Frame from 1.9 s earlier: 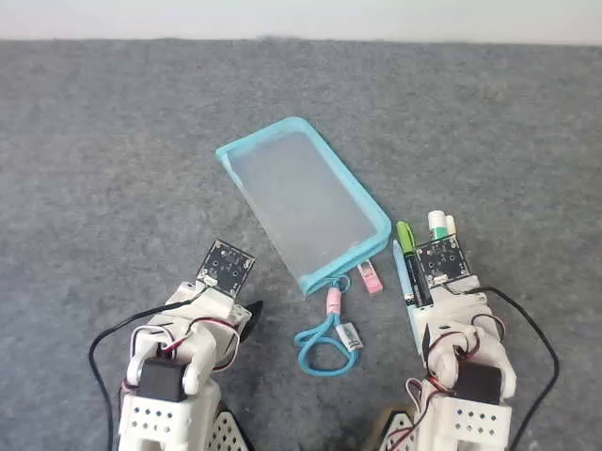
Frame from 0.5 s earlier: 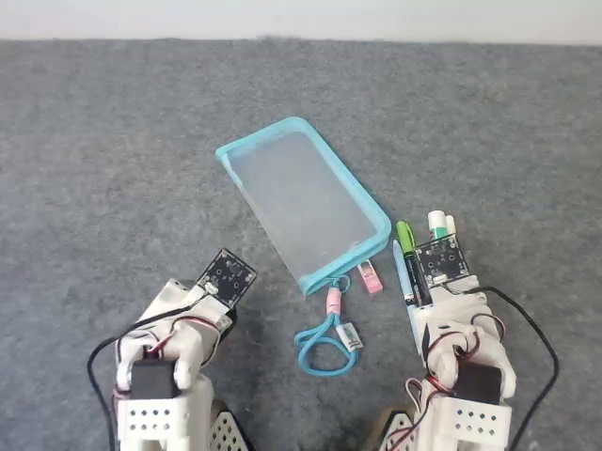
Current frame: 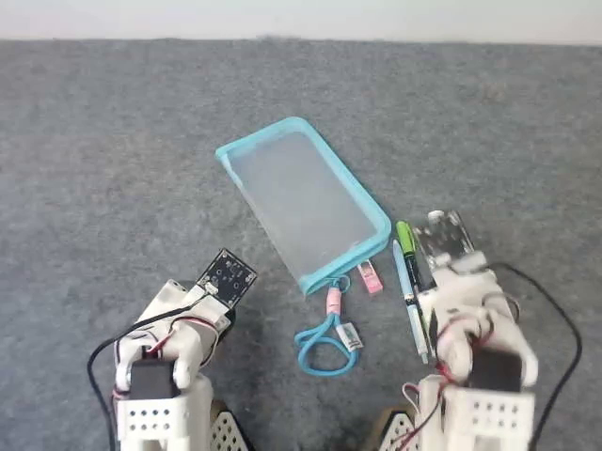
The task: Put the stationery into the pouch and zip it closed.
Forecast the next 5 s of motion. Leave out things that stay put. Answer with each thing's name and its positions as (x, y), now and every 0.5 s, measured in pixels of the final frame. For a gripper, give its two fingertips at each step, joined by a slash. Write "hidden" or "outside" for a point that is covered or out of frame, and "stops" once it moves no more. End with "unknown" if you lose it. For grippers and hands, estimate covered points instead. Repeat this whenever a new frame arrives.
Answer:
blue-trimmed mesh pouch: (303, 203) (303, 203) (303, 203) (303, 203) (302, 202) (300, 185) (299, 175) (298, 177) (297, 182) (296, 186) (298, 178)
left gripper: (234, 312)/(193, 288) (234, 312)/(193, 288) (234, 312)/(193, 288) (234, 312)/(193, 288) (234, 312)/(193, 288) (224, 294)/(189, 261) (254, 254)/(182, 247) (271, 244)/(189, 242) (284, 242)/(201, 239) (282, 240)/(198, 238) (293, 253)/(209, 242)
right gripper: (434, 280)/(443, 277) (329, 283)/(341, 275) (325, 297)/(344, 287) (321, 312)/(346, 299) (333, 310)/(341, 305) (347, 274)/(356, 270) (339, 257)/(347, 252) (335, 264)/(342, 258) (331, 277)/(338, 271) (331, 285)/(338, 280) (335, 271)/(342, 265)

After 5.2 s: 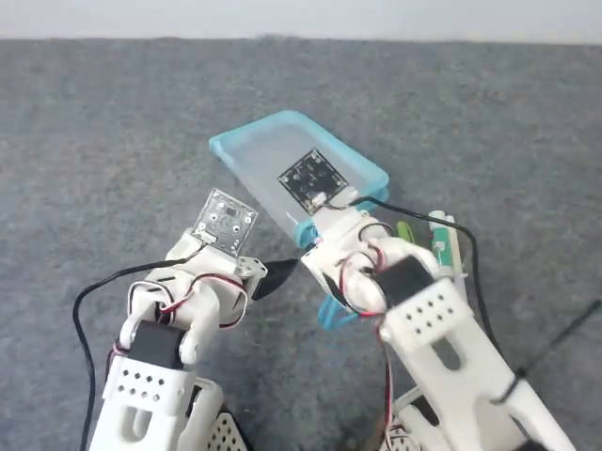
blue-trimmed mesh pouch: (299, 174) (297, 178) (295, 182) (294, 185) (295, 186) (297, 186) (295, 181) (291, 179) (295, 187) stops
left gripper: (299, 259)/(216, 243) (297, 254)/(215, 242) (296, 248)/(213, 241) (296, 249)/(214, 243) (300, 259)/(218, 248) (302, 264)/(223, 249) (300, 256)/(225, 239) (294, 253)/(218, 236) (287, 265)/(210, 246) (293, 264)/(216, 248) (303, 260)/(226, 247)
right gripper: (337, 263)/(344, 257) (332, 274)/(340, 268) (327, 284)/(335, 278) (326, 288)/(334, 282) (331, 282)/(339, 277) (336, 280)/(343, 275) (336, 286)/(344, 280) (333, 291)/(340, 285) stops

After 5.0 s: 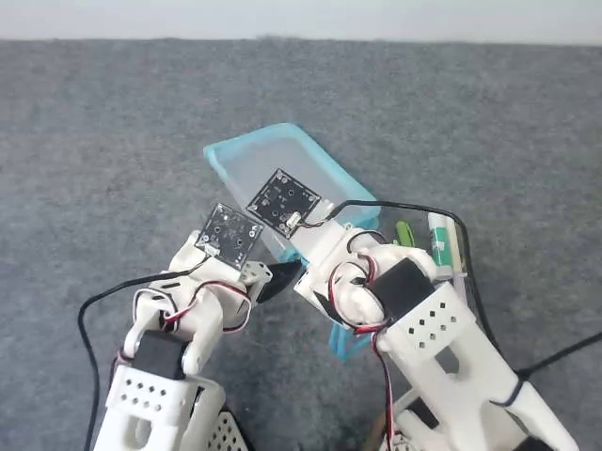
blue-trimmed mesh pouch: (293, 189) (292, 178) (301, 172) (304, 173) (323, 182) (329, 182) (330, 183) (321, 189) (311, 194) (300, 194) (302, 194)
left gripper: (303, 260)/(226, 247) (293, 243)/(221, 226) (284, 234)/(210, 220) (276, 226)/(195, 217) (269, 224)/(189, 216) (281, 229)/(203, 217) (275, 234)/(204, 220) (253, 232)/(213, 222) (233, 230)/(220, 225) (228, 228)/(220, 225) (235, 231)/(227, 227)
right gripper: (332, 290)/(340, 285) (333, 291)/(341, 285) (340, 291)/(347, 285) (350, 294)/(357, 288) (375, 291)/(382, 285) (369, 282)/(376, 276) (335, 295)/(341, 288) (351, 295)/(357, 288) (372, 291)/(379, 285) (413, 274)/(420, 269) (426, 248)/(433, 243)

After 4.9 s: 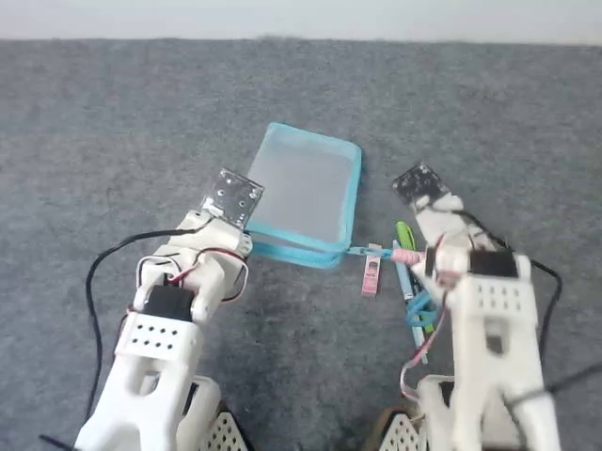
blue-trimmed mesh pouch: (301, 195) (306, 193) (309, 193) (309, 203) (306, 213) (300, 199) (294, 186) (290, 179) (290, 179) (290, 179) (295, 178)
left gripper: (232, 229)/(225, 225) (244, 238)/(237, 234) (251, 246)/(244, 241) (249, 258)/(242, 253) (243, 263)/(233, 256) (233, 249)/(224, 243) (223, 234)/(215, 231) (217, 225)/(210, 224) (217, 225)/(210, 224) (217, 225)/(210, 224) (225, 228)/(217, 226)
right gripper: (430, 262)/(437, 256) (408, 193)/(415, 187) (391, 148)/(397, 142) (389, 152)/(396, 147) (393, 168)/(402, 164) (408, 202)/(424, 197) (422, 235)/(446, 230) (439, 261)/(467, 257) (451, 273)/(477, 272) (453, 279)/(471, 278) (457, 277)/(467, 276)

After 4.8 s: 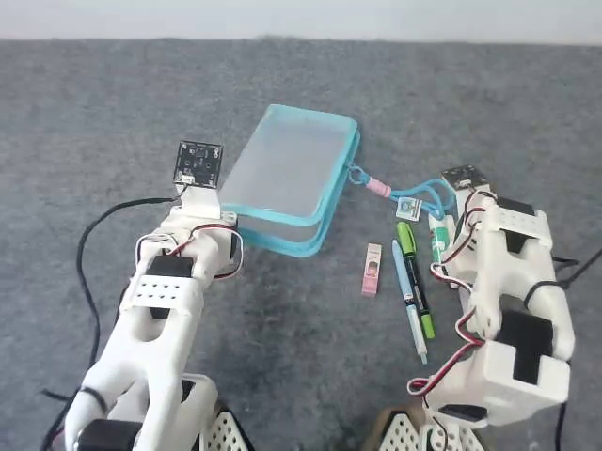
blue-trimmed mesh pouch: (290, 179) (304, 178) (317, 178) (321, 179) (319, 178) (312, 171) (304, 165) (289, 161) (261, 163) (238, 164) (238, 164)
cream and white pen: (459, 273) (462, 264) (453, 259) (409, 272) (389, 272) (368, 248) (347, 224) (335, 210) (334, 210) (336, 212) (343, 214)
left gripper: (217, 225)/(210, 224) (236, 231)/(228, 229) (251, 235)/(243, 233) (253, 236)/(245, 234) (252, 236)/(245, 234) (249, 235)/(241, 234) (246, 235)/(238, 233) (231, 232)/(224, 231) (200, 226)/(192, 225) (175, 221)/(167, 221) (175, 221)/(167, 221)
right gripper: (455, 280)/(466, 279) (459, 272)/(469, 271) (451, 269)/(461, 266) (409, 282)/(419, 276) (390, 281)/(399, 275) (367, 255)/(376, 250) (344, 228)/(353, 225) (330, 214)/(340, 212) (330, 217)/(340, 214) (331, 221)/(341, 218) (340, 223)/(351, 220)

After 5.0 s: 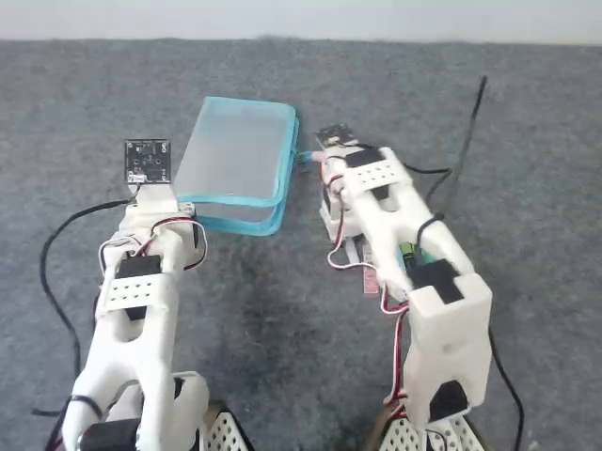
blue-trimmed mesh pouch: (238, 164) (252, 160) (303, 164) (319, 170) (325, 171) (323, 168) (322, 168) (319, 175) (308, 178) (312, 179) (313, 179)
cream and white pen: (343, 214) (383, 209) (407, 264) (382, 238) hidden hidden (311, 175) (314, 178) (311, 179) (317, 179) (318, 179)
left gripper: (175, 221)/(167, 221) (196, 217)/(188, 216) (245, 225)/(237, 223) (257, 228)/(250, 226) (265, 231)/(258, 228) (266, 231)/(258, 228) (265, 231)/(258, 228) (256, 229)/(249, 227) (241, 227)/(234, 224) (247, 231)/(240, 228) (248, 232)/(241, 229)
right gripper: (340, 223)/(351, 220) (381, 216)/(390, 211) (408, 273)/(417, 268) (382, 247)/(391, 242) (345, 213)/(355, 209) (353, 199)/(371, 192) (372, 200)/(398, 192) (428, 252)/(452, 247) (439, 267)/(464, 263) (425, 264)/(450, 259) (421, 263)/(445, 258)

